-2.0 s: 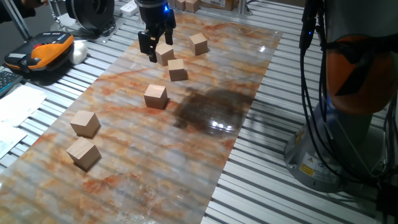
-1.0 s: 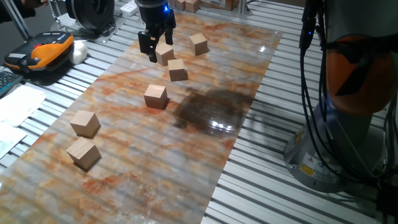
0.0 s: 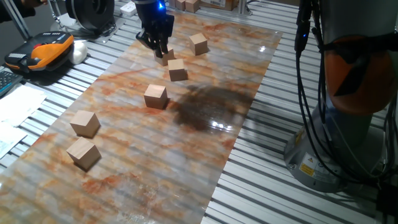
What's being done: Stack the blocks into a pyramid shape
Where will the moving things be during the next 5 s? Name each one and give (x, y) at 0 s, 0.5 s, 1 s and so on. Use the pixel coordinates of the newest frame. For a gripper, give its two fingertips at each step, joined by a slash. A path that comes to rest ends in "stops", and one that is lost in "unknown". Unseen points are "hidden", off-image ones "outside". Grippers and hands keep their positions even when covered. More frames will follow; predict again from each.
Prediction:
gripper: (159, 56)/(166, 51) (162, 54)/(162, 54) (162, 53)/(162, 53) (162, 53)/(162, 53) (161, 54)/(161, 54) (161, 55)/(161, 55) (160, 59)/(160, 59) (160, 63)/(160, 63) (161, 68)/(161, 68) (161, 70)/(161, 70) (162, 73)/(162, 73)

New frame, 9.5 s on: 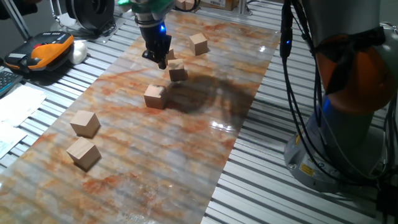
gripper: (162, 68)/(162, 68) (162, 67)/(162, 67) (165, 66)/(165, 66) (166, 66)/(166, 66) (168, 67)/(168, 67) (170, 67)/(170, 67) (170, 66)/(170, 66) (170, 67)/(171, 66) (168, 68)/(174, 64) (166, 69)/(179, 60) (170, 67)/(181, 61)

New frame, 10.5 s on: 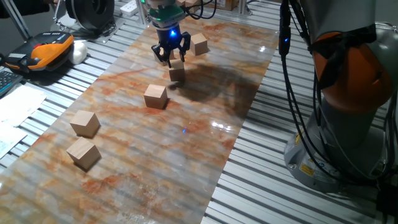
gripper: (170, 65)/(182, 60) (169, 62)/(181, 57) (167, 60)/(179, 55) (164, 59)/(181, 54) (165, 58)/(182, 53) (165, 59)/(182, 54) (165, 60)/(182, 56) (163, 61)/(184, 54) (166, 64)/(183, 59) stops

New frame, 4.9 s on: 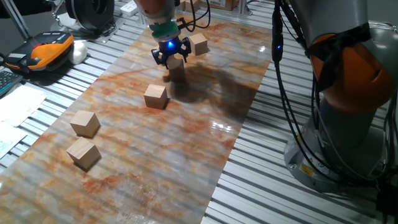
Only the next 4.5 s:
gripper: (168, 66)/(184, 61) (168, 67)/(185, 62) (168, 69)/(185, 65) (169, 69)/(185, 66) (170, 71)/(183, 66) (170, 70)/(184, 66) (171, 70)/(183, 65) (176, 67)/(189, 64) stops

